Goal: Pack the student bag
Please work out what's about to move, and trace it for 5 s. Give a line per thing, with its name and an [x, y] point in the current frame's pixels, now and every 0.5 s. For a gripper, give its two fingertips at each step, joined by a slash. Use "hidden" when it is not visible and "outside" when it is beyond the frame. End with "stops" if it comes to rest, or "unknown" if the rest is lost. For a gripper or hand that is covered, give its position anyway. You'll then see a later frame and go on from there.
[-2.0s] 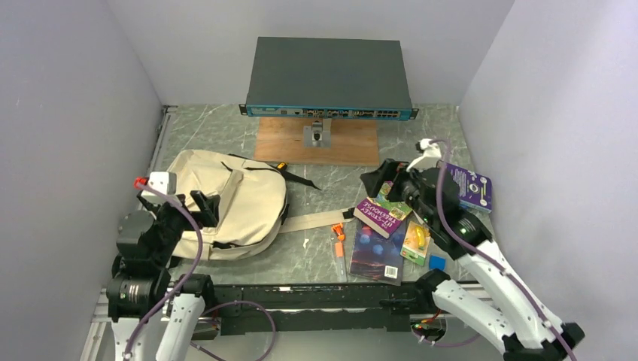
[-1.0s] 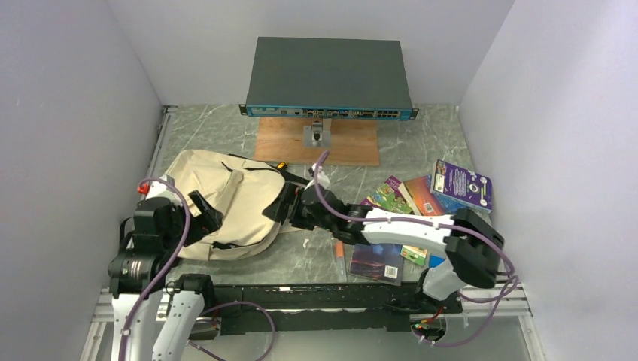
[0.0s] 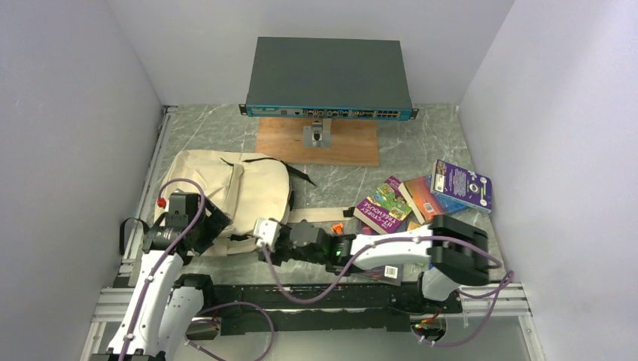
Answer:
robot's left gripper: [212, 242]/[230, 222] [203, 238]/[222, 219] [200, 235]/[221, 217] [208, 242]/[226, 225] [202, 244]/[215, 227] [213, 219]/[232, 205] [222, 216]/[245, 206] [227, 221]/[252, 214] [228, 225]/[252, 216] stops
robot's right gripper: [257, 249]/[262, 232] [230, 247]/[231, 235] [227, 248]/[227, 236] [235, 236]/[235, 236] [278, 222]/[278, 222] [275, 215]/[279, 212] [266, 232]/[277, 233] [265, 223]/[271, 226] stops

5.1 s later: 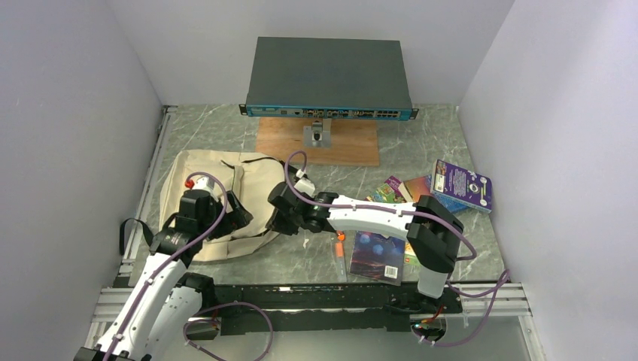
beige backpack: [224, 204] [225, 205] [225, 205] [225, 206] [226, 209] [227, 212] [227, 214] [226, 216] [227, 221] [229, 224] [230, 225]
robot's left gripper: [228, 226]/[251, 216] [228, 232]/[251, 220] [216, 240]/[234, 224] [247, 221]/[267, 218] [268, 219]/[268, 219] [263, 242]/[265, 242] [250, 200]/[278, 200] [264, 201]/[265, 201] [268, 213]/[268, 213] [262, 226]/[262, 226] [254, 213]/[275, 217]
robot's right gripper: [268, 225]/[273, 227] [272, 227]/[272, 227] [289, 205]/[289, 205] [282, 203]/[282, 203] [286, 200]/[286, 200] [290, 169]/[290, 169] [287, 176]/[287, 176] [286, 177]/[286, 177] [285, 177]/[285, 177] [277, 168]/[277, 168] [274, 168]/[275, 168]

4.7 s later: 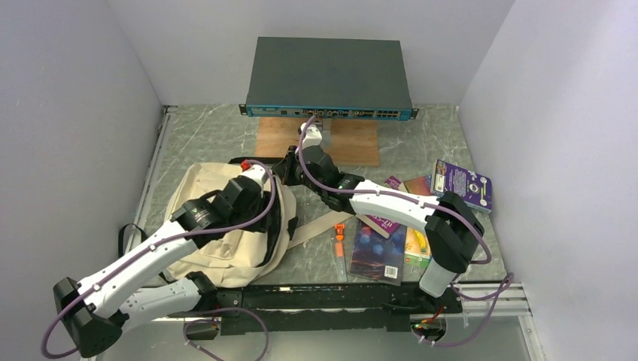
robot's left gripper: [256, 217]/[270, 220] [261, 215]/[262, 215] [248, 214]/[248, 214] [255, 212]/[255, 212] [260, 213]/[260, 213] [266, 219]/[266, 219] [258, 216]/[258, 216] [262, 223]/[262, 223] [266, 228]/[266, 228] stops
robot's right gripper: [275, 168]/[275, 168] [275, 167]/[275, 167] [279, 153]/[279, 153] [277, 162]/[289, 160] [279, 180]/[291, 187] [281, 184]/[283, 188] [258, 175]/[258, 175] [265, 165]/[269, 166] [279, 172]/[292, 178] [287, 178]/[296, 186] [286, 185]/[286, 185]

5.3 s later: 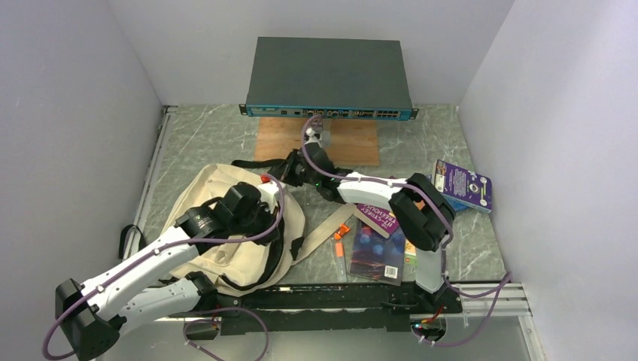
magenta Treehouse book: [385, 206] [385, 206] [385, 206] [385, 206] [385, 206] [385, 206] [383, 202] [367, 201] [350, 200] [320, 214] [300, 226]
robot's left gripper: [279, 237]/[279, 237] [267, 232]/[267, 232] [263, 227]/[263, 227] [251, 201]/[251, 201] [250, 200]/[250, 200] [246, 199]/[246, 199] stops
robot's right gripper: [272, 174]/[273, 174] [270, 172]/[270, 172] [275, 160]/[277, 160] [319, 167]/[346, 166] [365, 214]/[387, 227] [377, 221]/[389, 240] [379, 214]/[380, 227] [384, 223]/[385, 227] [374, 221]/[377, 223] [350, 231]/[352, 230] [322, 240]/[324, 239]

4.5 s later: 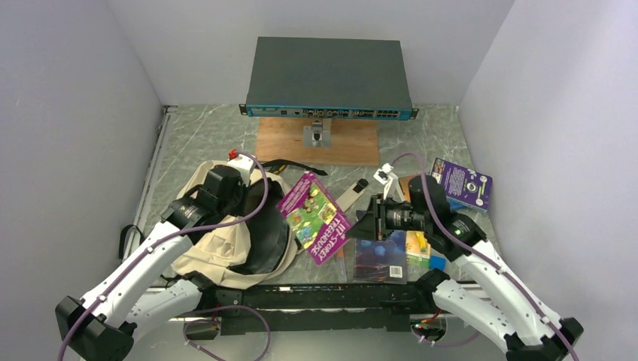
magenta Treehouse book: [315, 217] [298, 227] [287, 232] [283, 233] [276, 230] [261, 223] [254, 224] [250, 220] hidden hidden hidden
robot's left gripper: [241, 199]/[241, 199] [241, 199]/[241, 199] [242, 199]/[242, 199] [243, 200]/[243, 200] [249, 199]/[249, 199] [249, 189]/[249, 189] [244, 181]/[244, 181] [252, 182]/[252, 182] [258, 184]/[258, 184] [258, 183]/[258, 183] [261, 188]/[261, 188]
robot's right gripper: [347, 232]/[350, 231] [321, 240]/[324, 239] [311, 226]/[322, 225] [306, 227]/[317, 234] [295, 238]/[298, 239] [267, 216]/[269, 218] [278, 232]/[281, 234] [254, 210]/[257, 212] [246, 206]/[254, 209] [268, 202]/[290, 203] [368, 187]/[392, 199]

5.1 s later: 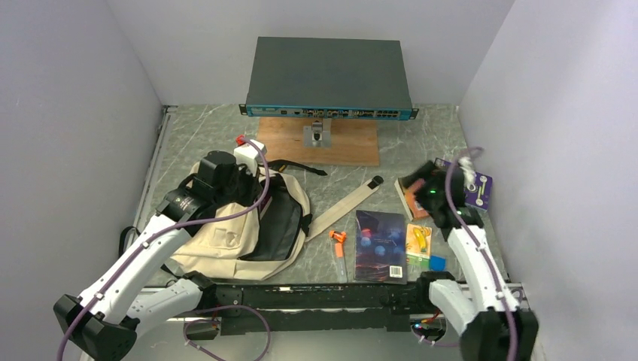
purple book with white text: [461, 183] [461, 183] [461, 183] [460, 183] [457, 181] [444, 170] [374, 189] [321, 217] [298, 223] [281, 221] [269, 196]
robot's left gripper: [261, 189]/[261, 189] [260, 189]/[260, 189] [263, 190]/[263, 190] [267, 193]/[267, 193] [268, 194]/[268, 194] [269, 196]/[269, 196] [268, 196]/[272, 198] [265, 196]/[285, 209] [270, 211]/[278, 219] [270, 212]/[271, 212] [252, 186]/[253, 185]
robot's right gripper: [403, 180]/[422, 200] [464, 192]/[468, 219] [470, 195]/[470, 220] [474, 194]/[473, 213] [475, 198]/[475, 198] [464, 178]/[465, 179] [396, 178]/[398, 179] [340, 193]/[341, 193] [307, 193]/[307, 193] [298, 193]/[298, 192] [294, 199]/[293, 204]

